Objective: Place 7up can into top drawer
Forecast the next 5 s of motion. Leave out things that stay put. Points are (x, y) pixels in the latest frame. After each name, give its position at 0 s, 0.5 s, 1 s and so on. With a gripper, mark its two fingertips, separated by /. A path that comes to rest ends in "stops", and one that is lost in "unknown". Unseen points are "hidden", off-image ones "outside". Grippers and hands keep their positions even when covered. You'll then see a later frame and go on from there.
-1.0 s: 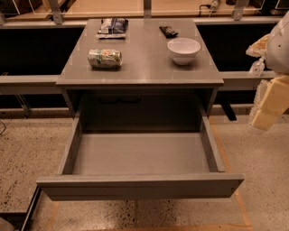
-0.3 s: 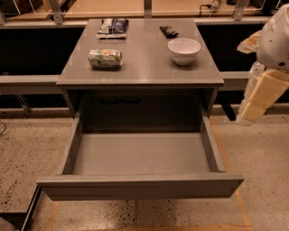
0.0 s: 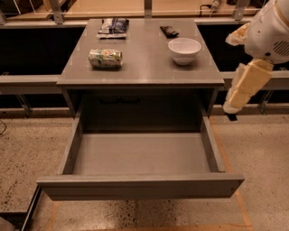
robot gripper: (230, 109)/(228, 41) (211, 90)/(212, 27) (205, 87)/(208, 26) (193, 84)/(199, 27) (173, 77)/(181, 28) (153, 70)/(162, 28) (147, 67)/(156, 28) (141, 69)/(151, 31) (128, 71)/(138, 34) (121, 72)/(130, 37) (113, 73)/(122, 41)

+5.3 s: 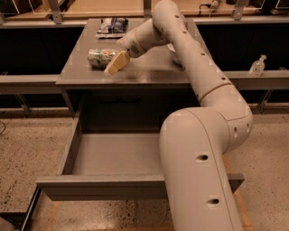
silver and green 7up can: (105, 59) (106, 57) (108, 56) (110, 56) (115, 62) (128, 80) (137, 95) (134, 98) (133, 106) (134, 124) (138, 140)
robot gripper: (108, 73)/(117, 43) (108, 69)/(115, 44) (107, 64)/(113, 45) (109, 62)/(113, 46) (117, 69)/(116, 51) (132, 88)/(129, 68) (141, 102)/(136, 82) (138, 105)/(133, 85) (137, 113)/(132, 94) (138, 131)/(134, 112) (141, 147)/(138, 129)

